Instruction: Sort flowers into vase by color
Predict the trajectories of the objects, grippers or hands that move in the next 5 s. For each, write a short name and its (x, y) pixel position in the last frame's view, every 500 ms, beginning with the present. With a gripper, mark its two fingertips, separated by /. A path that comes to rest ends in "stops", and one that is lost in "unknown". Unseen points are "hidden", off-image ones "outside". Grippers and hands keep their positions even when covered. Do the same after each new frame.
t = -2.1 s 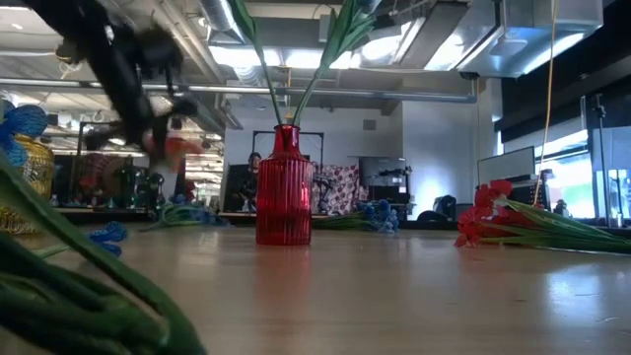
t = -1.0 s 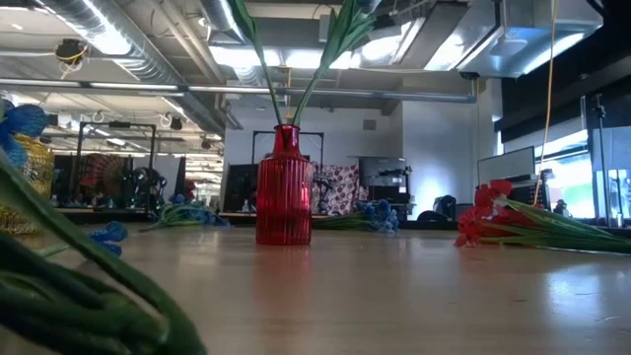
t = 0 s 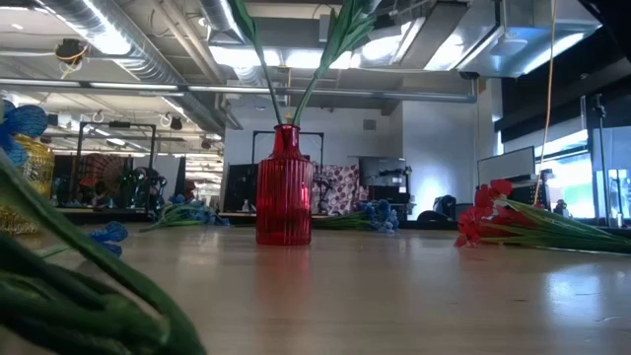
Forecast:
red flower bunch: hidden hidden hidden hidden hidden hidden (37, 35) (48, 35) (40, 39) (29, 47) (32, 59)

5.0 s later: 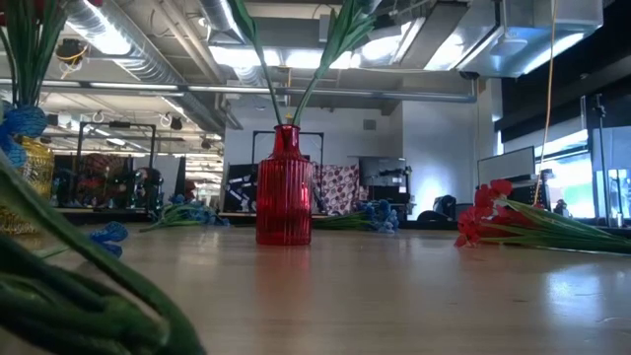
red flower bunch: (540, 225) (540, 225) (540, 225) (540, 225) (538, 230) (514, 196) (431, 39) hidden hidden hidden hidden
leafy green flower stem: (323, 67) (323, 67) (323, 67) (323, 67) (323, 67) (323, 67) (323, 67) (283, 64) (273, 63) stops
right gripper: outside outside (422, 46)/(443, 49) (503, 183)/(524, 185) (512, 236)/(540, 231) (504, 234)/(515, 232) outside outside outside outside outside

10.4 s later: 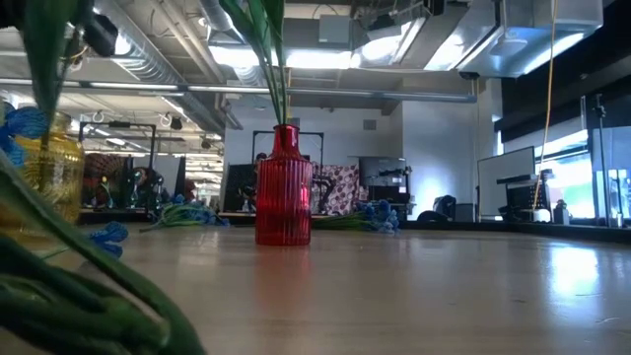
red flower bunch: (46, 64) (24, 54) (14, 32) (8, 19) (4, 16) hidden hidden (6, 16) (15, 19) (18, 20) (11, 17)
yellow glass vase: (42, 179) (21, 176) (4, 172) hidden hidden hidden hidden hidden hidden hidden hidden
left gripper: (30, 18)/(51, 18) (7, 18)/(24, 21) (1, 20)/(10, 24) outside outside outside outside outside outside outside outside

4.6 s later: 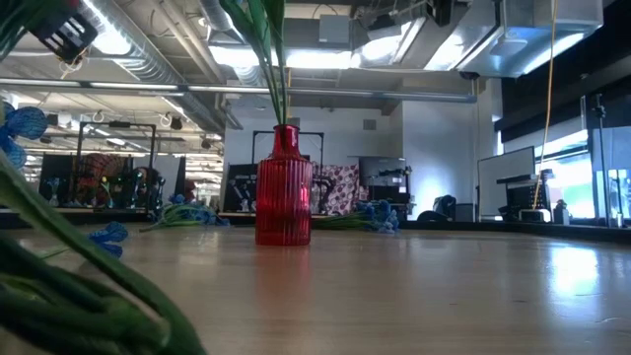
red flower bunch: (18, 20) (10, 16) (30, 22) (36, 24) stops

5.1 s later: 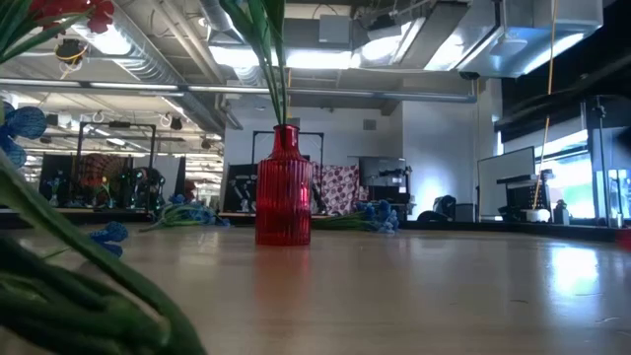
red flower bunch: (625, 240) (586, 247) (568, 247) (537, 248) (495, 243) (474, 242) (470, 242) (434, 144) (386, 14) hidden hidden
right gripper: outside (569, 167)/(581, 163) (564, 193)/(607, 193) (525, 250)/(586, 256) (468, 208)/(514, 217) (445, 232)/(492, 238) (443, 247)/(467, 247) outside outside outside outside

